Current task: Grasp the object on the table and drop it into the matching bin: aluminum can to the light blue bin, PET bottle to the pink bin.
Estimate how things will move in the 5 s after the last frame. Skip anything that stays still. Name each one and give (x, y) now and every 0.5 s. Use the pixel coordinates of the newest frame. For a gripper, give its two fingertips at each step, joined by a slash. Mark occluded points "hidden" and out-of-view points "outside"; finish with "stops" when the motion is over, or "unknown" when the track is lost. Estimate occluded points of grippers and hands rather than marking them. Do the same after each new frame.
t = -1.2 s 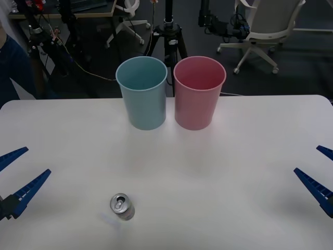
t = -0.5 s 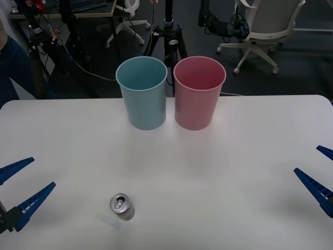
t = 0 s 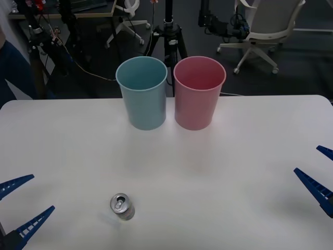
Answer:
aluminum soda can: (122, 207) (122, 207) (122, 207) (122, 207) (122, 206) (121, 206) (121, 205) (108, 196) (80, 174) (67, 145) (61, 115)
robot's left gripper: (52, 207)/(33, 178) (72, 225)/(55, 192) (96, 239)/(85, 203) (116, 228)/(104, 193) (132, 222)/(119, 190) (137, 215)/(127, 190) (132, 203)/(131, 201) (120, 195)/(119, 193) (92, 170)/(91, 168) (76, 144)/(75, 142) (75, 112)/(74, 110)

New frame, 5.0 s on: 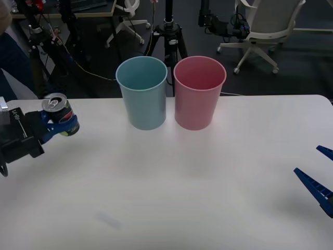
aluminum soda can: (61, 115) (71, 74) (94, 49) (117, 39) (136, 42) (141, 44) (141, 43) hidden hidden hidden hidden
robot's left gripper: (75, 112)/(74, 110) (84, 70)/(83, 69) (106, 42)/(105, 40) (131, 35)/(129, 34) (147, 41)/(146, 40) (152, 44)/(150, 43) (156, 47)/(140, 34) (160, 49)/(138, 31) (148, 50)/(126, 33) (111, 67)/(90, 47) (91, 94)/(69, 73)

